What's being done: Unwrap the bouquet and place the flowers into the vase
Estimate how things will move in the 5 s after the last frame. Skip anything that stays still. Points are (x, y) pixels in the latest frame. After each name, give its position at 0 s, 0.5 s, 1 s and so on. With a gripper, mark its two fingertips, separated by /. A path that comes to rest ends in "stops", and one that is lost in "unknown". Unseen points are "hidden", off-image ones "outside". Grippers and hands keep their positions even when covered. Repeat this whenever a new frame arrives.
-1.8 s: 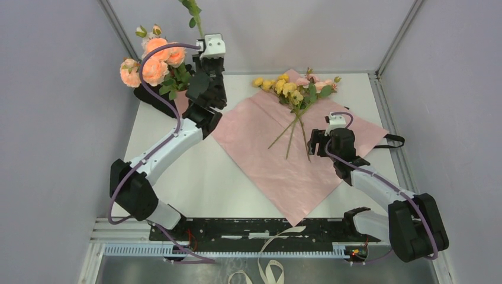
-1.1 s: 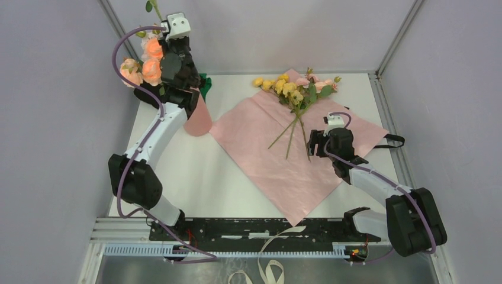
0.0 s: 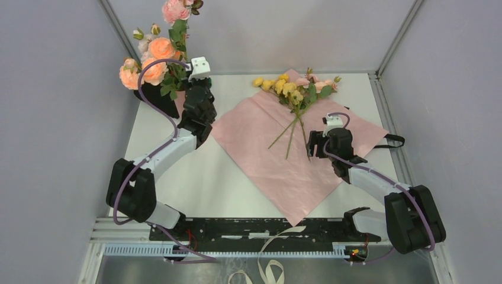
pink rose stem with bud: (182, 41) (181, 53) (186, 58) stops
yellow rose stem: (289, 106) (289, 106) (289, 106) (289, 106) (289, 106) (291, 103) (294, 96) (292, 85) (287, 78) stops
robot's left gripper: (190, 71)/(190, 71) (181, 85)/(196, 80) (194, 89)/(215, 85) (225, 106)/(245, 105) (232, 122)/(255, 121) (235, 125)/(257, 124) (238, 125)/(260, 124) (246, 123)/(268, 122) (278, 103)/(292, 98) (294, 98)/(301, 93) (300, 96)/(300, 96)
robot's right gripper: (307, 145)/(323, 144) (307, 146)/(322, 144) (306, 146)/(322, 144) (301, 123)/(316, 121) (301, 121)/(315, 117) (307, 126)/(307, 126) (309, 124)/(309, 124) (310, 109)/(310, 109) (305, 106)/(305, 106) (301, 110)/(301, 110) (302, 110)/(302, 110)

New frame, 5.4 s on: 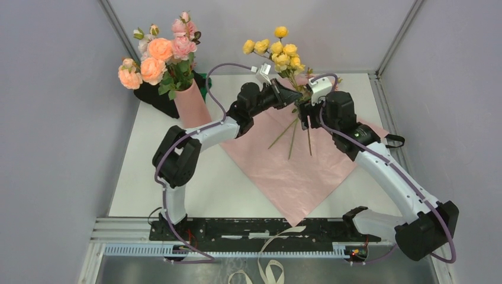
yellow rose stem: (284, 75) (261, 49) (206, 28) (189, 23) (173, 18) (160, 15) (157, 39) (158, 66) (163, 74) (167, 82) (169, 85)
robot's left gripper: (301, 94)/(302, 94) (278, 74)/(279, 74) (225, 47)/(226, 47) (169, 39)/(170, 39) (163, 32)/(164, 32) (166, 26)/(166, 25) (179, 62)/(179, 62) (182, 87)/(182, 87) (176, 92)/(199, 84) (196, 93)/(220, 88) (223, 102)/(245, 101)
robot's right gripper: (299, 114)/(316, 106) (306, 117)/(326, 112) (299, 129)/(317, 124) (295, 134)/(312, 129) (293, 137)/(310, 131) (293, 137)/(310, 132) (293, 140)/(309, 135) (292, 143)/(307, 137) (291, 143)/(307, 137) (292, 143)/(308, 137) (292, 128)/(309, 123)

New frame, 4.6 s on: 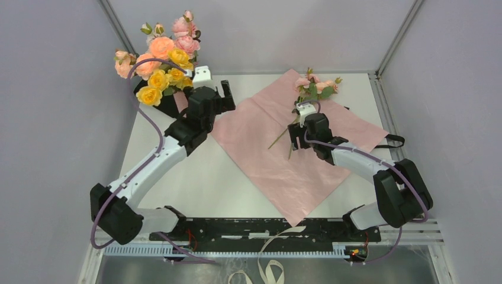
yellow rose stem: (169, 85) (169, 85) (169, 85) (169, 85) (169, 85) (169, 85) (169, 85) (168, 85) (168, 85) (177, 85) (187, 85)
pink rose stem: (300, 108) (300, 108) (300, 108) (300, 108) (298, 108) (296, 108) (296, 104) (289, 90) stops
robot's left gripper: (205, 97)/(229, 93) (229, 102)/(251, 101) (236, 105)/(257, 105) (239, 110)/(260, 110) (239, 111)/(260, 111) (239, 111)/(260, 112) (240, 114)/(261, 115) (267, 104)/(284, 102) (280, 91)/(288, 86) (287, 87)/(292, 83) (297, 89)/(299, 88)
robot's right gripper: (292, 140)/(309, 134) (290, 125)/(307, 121) (289, 118)/(305, 113) (294, 110)/(302, 108) (294, 119)/(302, 118) (297, 119)/(297, 119) (301, 114)/(301, 114) (295, 105)/(295, 105) stops

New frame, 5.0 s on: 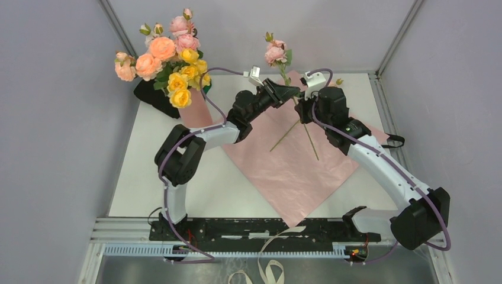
yellow rose stem: (187, 85) (187, 85) (186, 85) (185, 85) (177, 83) (163, 81) (166, 81) (169, 84) (167, 91) stops
pink rose stem: (289, 87) (287, 75) (279, 59) (229, 34) (180, 14) hidden hidden (156, 27) (163, 51) (169, 57) (173, 60)
robot's left gripper: (298, 89)/(299, 88) (297, 89)/(298, 89) (283, 69)/(284, 69) (237, 32)/(237, 32) (156, 19)/(156, 19) (143, 18)/(143, 18) (146, 3)/(147, 3) (161, 22)/(161, 22) (175, 58)/(175, 58) (170, 51)/(187, 46) (170, 40)/(171, 40)
robot's right gripper: (296, 107)/(296, 107) (296, 108)/(296, 108) (283, 113)/(298, 106) (288, 123)/(304, 117) (284, 125)/(300, 118) (283, 127)/(298, 120) (283, 129)/(299, 122) (283, 136)/(298, 128) (283, 136)/(298, 129) (282, 138)/(296, 131) (280, 139)/(295, 132)

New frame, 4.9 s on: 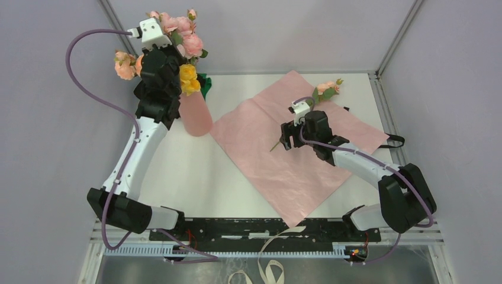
pink rose stem: (173, 59) (174, 67) (176, 71) stops
peach rose stem: (311, 110) (311, 110) (311, 110) (311, 110) (311, 110) (311, 110) (309, 106) (305, 97) (301, 88) (297, 92) (297, 94)
robot's left gripper: (170, 40)/(172, 40) (161, 54)/(187, 45) (127, 44)/(155, 29) (159, 50)/(185, 43) (213, 57)/(236, 61) (246, 87)/(265, 96) (256, 99)/(274, 108) (263, 103)/(280, 113) (268, 108)/(287, 111) (286, 94)/(299, 95) (299, 94)/(306, 94)
robot's right gripper: (280, 139)/(295, 132) (282, 138)/(297, 132) (286, 127)/(306, 121) (294, 113)/(310, 112) (292, 106)/(307, 106) (292, 109)/(306, 110) (296, 110)/(309, 112) (300, 111)/(300, 111) (301, 98)/(301, 98) (299, 102)/(299, 102) (298, 104)/(298, 104)

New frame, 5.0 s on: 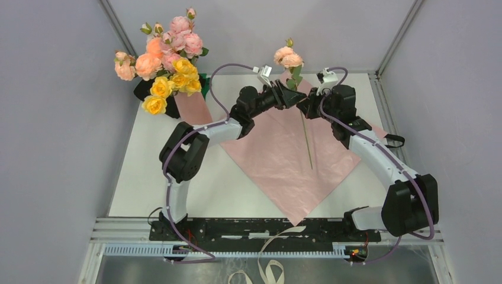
yellow rose stem: (173, 92) (173, 92) (173, 92) (174, 91) (176, 89) (177, 89) (177, 89) (156, 91) stops
peach rose stem: (296, 94) (297, 88) (292, 50) hidden hidden hidden (188, 12) (188, 44) (203, 62) (201, 66) (202, 71)
robot's left gripper: (300, 95)/(306, 95) (304, 94)/(304, 94) (295, 54)/(295, 54) (206, 13)/(206, 13) (179, 13)/(179, 13) (173, 2)/(173, 2) (184, 26)/(184, 26) (189, 56)/(194, 55) (185, 45)/(207, 43) (192, 25)/(207, 24) (202, 36)/(202, 36)
robot's right gripper: (298, 104)/(298, 104) (295, 103)/(301, 102) (306, 101)/(326, 97) (297, 126)/(316, 123) (296, 132)/(313, 129) (294, 133)/(311, 130) (293, 135)/(310, 132) (292, 138)/(309, 135) stops

